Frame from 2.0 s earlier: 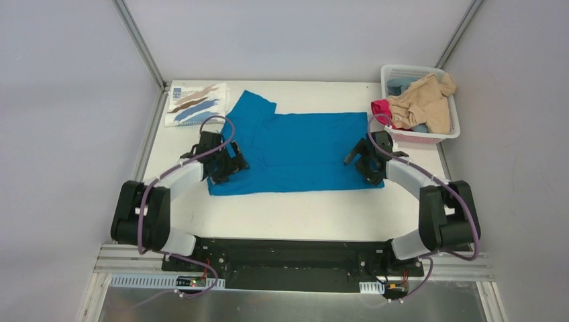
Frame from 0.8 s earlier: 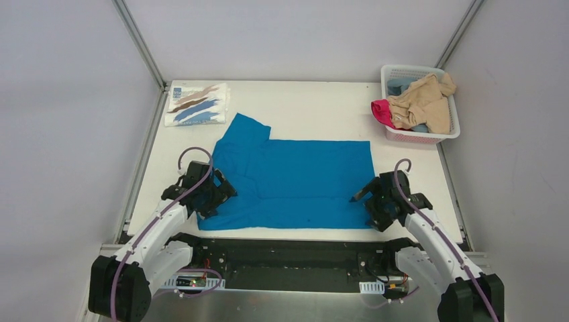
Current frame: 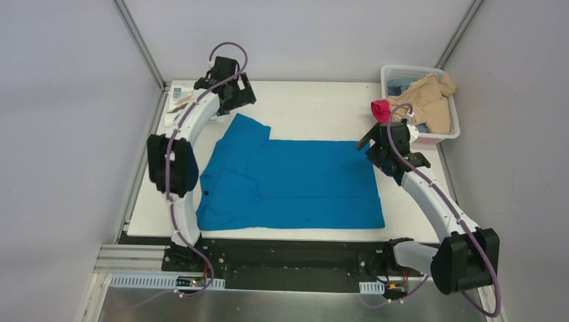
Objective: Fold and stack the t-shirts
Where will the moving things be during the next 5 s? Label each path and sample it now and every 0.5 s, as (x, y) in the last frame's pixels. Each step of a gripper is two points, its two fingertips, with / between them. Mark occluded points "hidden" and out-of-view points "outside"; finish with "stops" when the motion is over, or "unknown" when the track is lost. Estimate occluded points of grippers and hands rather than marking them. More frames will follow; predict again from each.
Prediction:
blue t-shirt: (286, 180) (286, 180) (286, 180) (287, 180) (287, 181) (287, 181) (287, 181) (288, 182) (289, 183) (291, 188) (290, 194)
robot's left gripper: (229, 111)/(252, 102) (233, 114)/(249, 111) (235, 118)/(245, 116) (240, 119)/(241, 118) (239, 119)/(240, 119) (239, 120)/(239, 120) (238, 122)/(239, 122) (238, 126)/(238, 126) (235, 137)/(235, 137) (230, 159)/(231, 159) (223, 173)/(223, 173)
robot's right gripper: (359, 145)/(378, 161) (359, 148)/(380, 164) (360, 148)/(380, 164) (359, 148)/(379, 164) (357, 128)/(375, 139) (361, 129)/(373, 136) (362, 138)/(371, 144) (367, 141)/(367, 141) (367, 143)/(367, 143) (371, 152)/(371, 152) (372, 160)/(372, 160)

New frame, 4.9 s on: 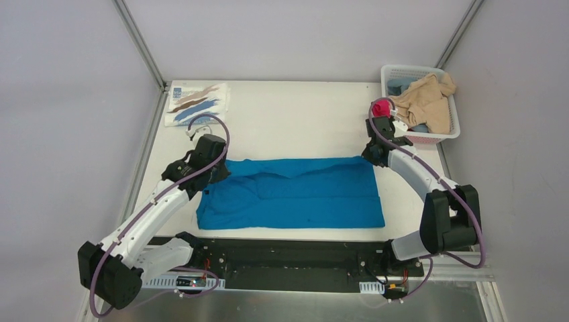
blue t-shirt: (290, 194) (291, 197) (291, 198) (291, 198) (291, 198) (291, 198) (291, 198) (291, 199) (291, 199) (292, 195) (297, 184)
robot's left gripper: (223, 171)/(224, 171) (218, 186)/(218, 185) (216, 194)/(217, 194) (215, 205)/(215, 205) (203, 209)/(228, 195) (230, 191)/(254, 182) (238, 199)/(261, 191) (247, 212)/(269, 206) (258, 217)/(279, 217) (235, 186)/(259, 177) (236, 172)/(257, 161)
robot's right gripper: (371, 158)/(371, 158) (374, 163)/(374, 163) (376, 169)/(376, 169) (376, 179)/(376, 179) (370, 172)/(391, 188) (345, 164)/(365, 177) (344, 167)/(364, 180) (345, 166)/(366, 180) (347, 166)/(367, 179) (342, 168)/(363, 181) (344, 177)/(364, 191)

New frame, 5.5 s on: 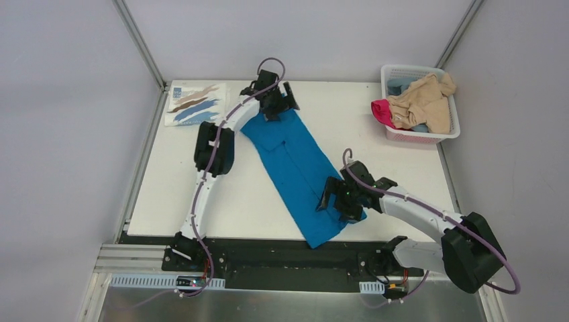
blue t-shirt: (301, 173) (305, 166) (304, 163) (304, 160) (304, 160) (304, 160) (304, 160) (303, 160) (303, 158) (302, 148) (301, 135)
robot's left gripper: (281, 119)/(300, 109) (314, 107)/(325, 94) (307, 103)/(319, 90) (297, 71)/(315, 60) (268, 180)/(290, 177) (266, 219)/(280, 216) (276, 223)/(279, 222) (277, 224)/(278, 224) (283, 216)/(283, 216) (283, 175)/(284, 175) (281, 146)/(281, 146)
robot's right gripper: (316, 210)/(339, 219) (294, 224)/(316, 227) (287, 224)/(310, 224) (300, 190)/(322, 192) (331, 199)/(354, 208) (330, 216)/(349, 226) (335, 220)/(347, 228) (337, 226)/(337, 226) (333, 220)/(333, 220) (327, 179)/(327, 179) (325, 145)/(325, 145)

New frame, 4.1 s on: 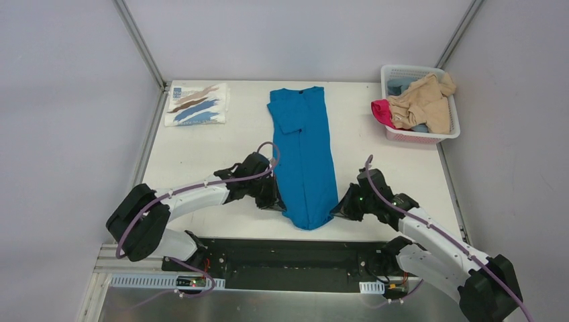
blue t-shirt: (303, 157) (302, 145) (301, 134) stops
robot's left gripper: (285, 208)/(286, 208) (283, 168)/(283, 168) (280, 142)/(281, 142) (278, 136)/(278, 135) (277, 136)/(278, 135) (268, 136)/(283, 128) (268, 142)/(287, 132) (264, 173)/(281, 166) (273, 170)/(276, 168) stops
robot's right gripper: (331, 213)/(331, 213) (328, 169)/(328, 169) (325, 142)/(325, 142) (326, 135)/(326, 135) (327, 134)/(327, 134) (323, 123)/(336, 135) (327, 134)/(343, 149) (328, 159)/(344, 175) (328, 165)/(344, 180) (329, 168)/(338, 178) (331, 172)/(332, 173)

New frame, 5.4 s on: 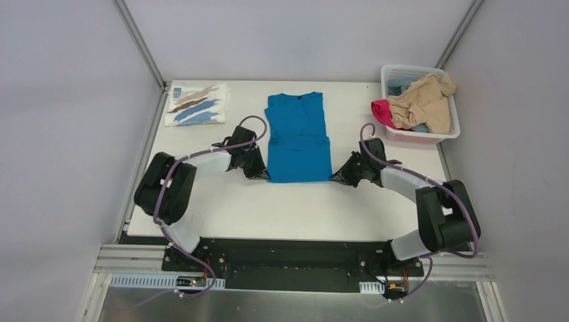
blue t-shirt: (298, 138) (296, 166) (295, 173) (294, 174) (294, 171) (295, 168) (296, 166) stops
robot's left gripper: (270, 177)/(270, 176) (260, 187)/(261, 187) (255, 182)/(255, 182) (255, 161)/(255, 161) (260, 145)/(261, 145) (264, 135)/(265, 135) (269, 135)/(269, 135) (257, 136)/(274, 129) (271, 132)/(289, 124) (277, 137)/(294, 128) (271, 136)/(289, 128)
robot's right gripper: (331, 178)/(331, 178) (330, 204)/(330, 204) (329, 202)/(329, 202) (332, 177)/(332, 177) (335, 163)/(335, 163) (336, 153)/(336, 153) (335, 151)/(335, 151) (331, 136)/(339, 150) (319, 130)/(330, 148) (314, 129)/(324, 146) (317, 126)/(329, 142)

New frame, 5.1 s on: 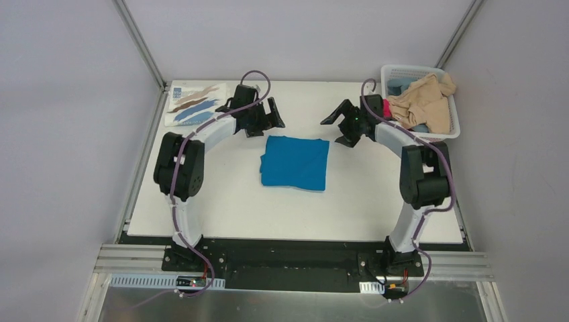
blue t-shirt: (294, 163) (294, 163) (294, 163) (294, 161) (291, 156) (257, 125) (234, 107) (226, 97) (220, 87) (211, 90) (204, 95)
robot's left gripper: (264, 133)/(284, 125) (255, 147)/(276, 140) (265, 157)/(283, 151) (279, 160)/(286, 159) (270, 146)/(271, 147) (238, 111)/(238, 111) (218, 93)/(219, 94) (214, 83)/(215, 84) (210, 70)/(211, 70) (203, 69)/(204, 69) (192, 82)/(193, 82)
robot's right gripper: (322, 123)/(336, 140) (342, 143)/(359, 159) (350, 148)/(368, 163) (353, 150)/(371, 165) (358, 152)/(378, 166) (362, 152)/(382, 166) stops

